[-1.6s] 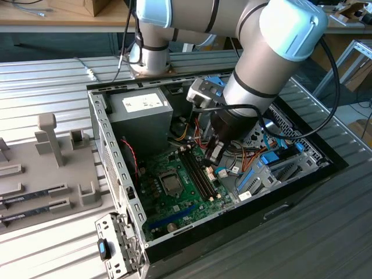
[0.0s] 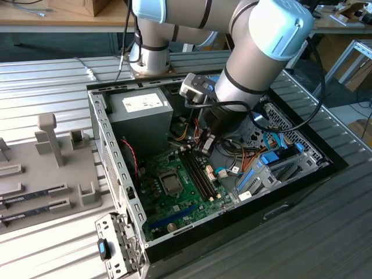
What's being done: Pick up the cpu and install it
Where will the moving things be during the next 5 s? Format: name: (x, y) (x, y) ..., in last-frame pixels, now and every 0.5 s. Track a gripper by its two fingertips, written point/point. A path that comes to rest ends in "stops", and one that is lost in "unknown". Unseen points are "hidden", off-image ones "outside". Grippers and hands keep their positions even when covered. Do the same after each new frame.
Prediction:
gripper: (199, 153)/(199, 154) (194, 149)/(194, 149) (188, 144)/(188, 144) (183, 142)/(183, 142) (177, 143)/(177, 144) (175, 144)/(175, 145) stops

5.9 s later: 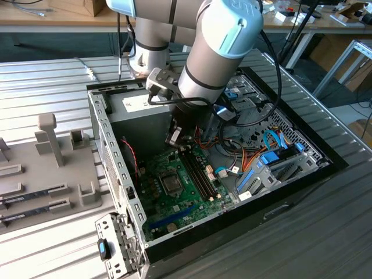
gripper: (170, 144)/(170, 144) (171, 145)/(171, 145) (172, 147)/(172, 147) (172, 147)/(172, 148) (173, 147)/(173, 147) (174, 149)/(174, 149) (176, 152)/(175, 152) (177, 154)/(177, 154) stops

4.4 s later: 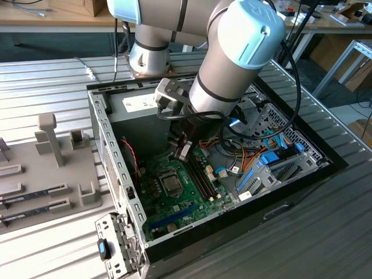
gripper: (178, 157)/(178, 157) (179, 156)/(179, 156) (178, 156)/(178, 156) (180, 156)/(180, 156) (181, 157)/(181, 158) (182, 159)/(182, 160) (183, 160)/(183, 160) (183, 161)/(183, 161) (183, 162)/(183, 162) (184, 164)/(184, 164) (185, 167)/(185, 167)

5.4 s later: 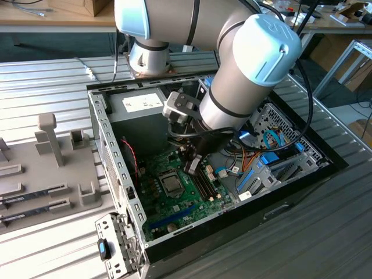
metal CPU socket lever: (180, 171) (180, 172) (180, 173) (180, 174) (181, 175) (181, 176) (181, 177) (181, 178) stops
gripper: (185, 169)/(185, 169) (186, 170)/(185, 170) (186, 172)/(186, 172) (186, 174)/(186, 174) (187, 175)/(187, 176) (188, 178)/(188, 178) (188, 180)/(188, 180) (189, 181)/(189, 182) (190, 182)/(190, 183) stops

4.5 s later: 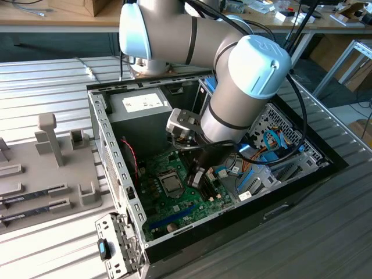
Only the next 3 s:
gripper: (189, 184)/(189, 185) (190, 185)/(190, 185) (192, 186)/(192, 186) (194, 180)/(194, 180) (197, 174)/(197, 174) (200, 168)/(200, 169) (202, 164)/(202, 164)

